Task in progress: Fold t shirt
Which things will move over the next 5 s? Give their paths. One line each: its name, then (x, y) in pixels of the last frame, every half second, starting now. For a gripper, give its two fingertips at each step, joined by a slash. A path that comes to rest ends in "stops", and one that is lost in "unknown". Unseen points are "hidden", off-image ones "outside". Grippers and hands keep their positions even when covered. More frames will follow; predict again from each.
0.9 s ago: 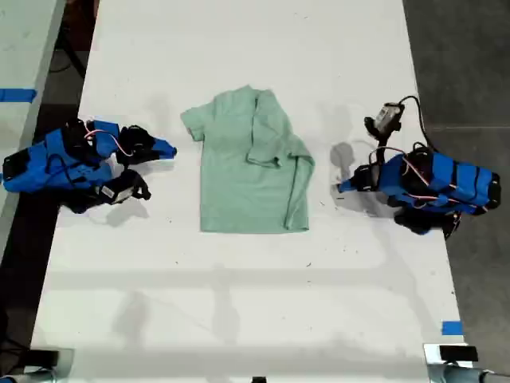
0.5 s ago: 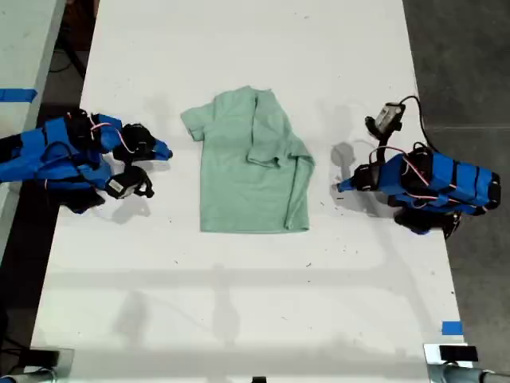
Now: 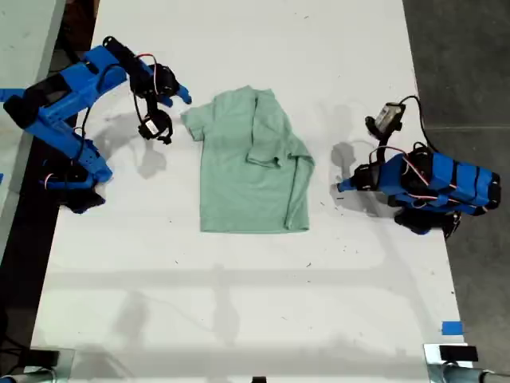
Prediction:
robot's left gripper: (180, 94)/(190, 92) (193, 115)/(204, 115) (186, 125)/(196, 124) (185, 133)/(185, 133) (198, 95)/(199, 94) (240, 126)/(241, 126) (222, 110)/(229, 110) (209, 98)/(216, 97) (175, 108)/(175, 108) (175, 158)/(175, 158) (175, 155)/(175, 155)

